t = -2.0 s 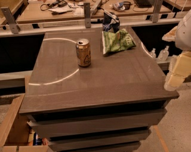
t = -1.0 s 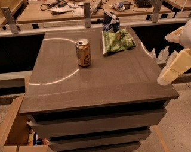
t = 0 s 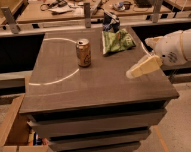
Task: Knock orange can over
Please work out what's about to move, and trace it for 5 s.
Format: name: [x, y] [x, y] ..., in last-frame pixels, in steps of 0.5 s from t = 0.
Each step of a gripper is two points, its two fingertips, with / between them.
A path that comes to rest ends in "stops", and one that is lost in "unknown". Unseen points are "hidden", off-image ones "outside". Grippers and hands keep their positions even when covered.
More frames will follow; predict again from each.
orange can: [84, 53] [84, 53] [84, 53] [84, 53] [84, 53] [84, 53] [84, 53] [84, 53] [84, 53] [84, 50] [88, 48]
robot gripper: [128, 75]/[146, 40] [127, 74]/[146, 40] [121, 77]/[143, 43] [112, 78]/[134, 45] [104, 78]/[125, 47] [96, 75]/[118, 48] [88, 72]/[110, 47] [82, 67]/[104, 44] [79, 60]/[95, 45] [79, 56]/[89, 45] [83, 54]/[90, 44]

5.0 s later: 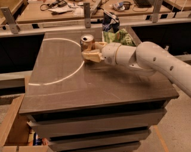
orange can: [88, 48] [96, 46] [104, 45] [108, 53] [110, 60] [109, 66] [109, 70] [109, 70] [110, 69] [108, 69] [105, 69]
robot gripper: [83, 54]/[90, 44] [92, 53]/[98, 41] [103, 54]/[105, 37] [109, 62]/[106, 44] [111, 69]/[105, 51] [112, 75]/[104, 57] [112, 78]/[103, 61] [113, 77]/[103, 61] [113, 76]/[103, 60] [115, 77]/[101, 57] [124, 83]/[99, 47]

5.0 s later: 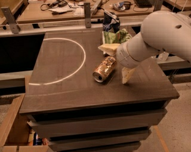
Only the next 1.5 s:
robot gripper: [124, 83]/[99, 47] [124, 79]/[103, 40] [125, 76]/[108, 33] [125, 73]/[110, 28]

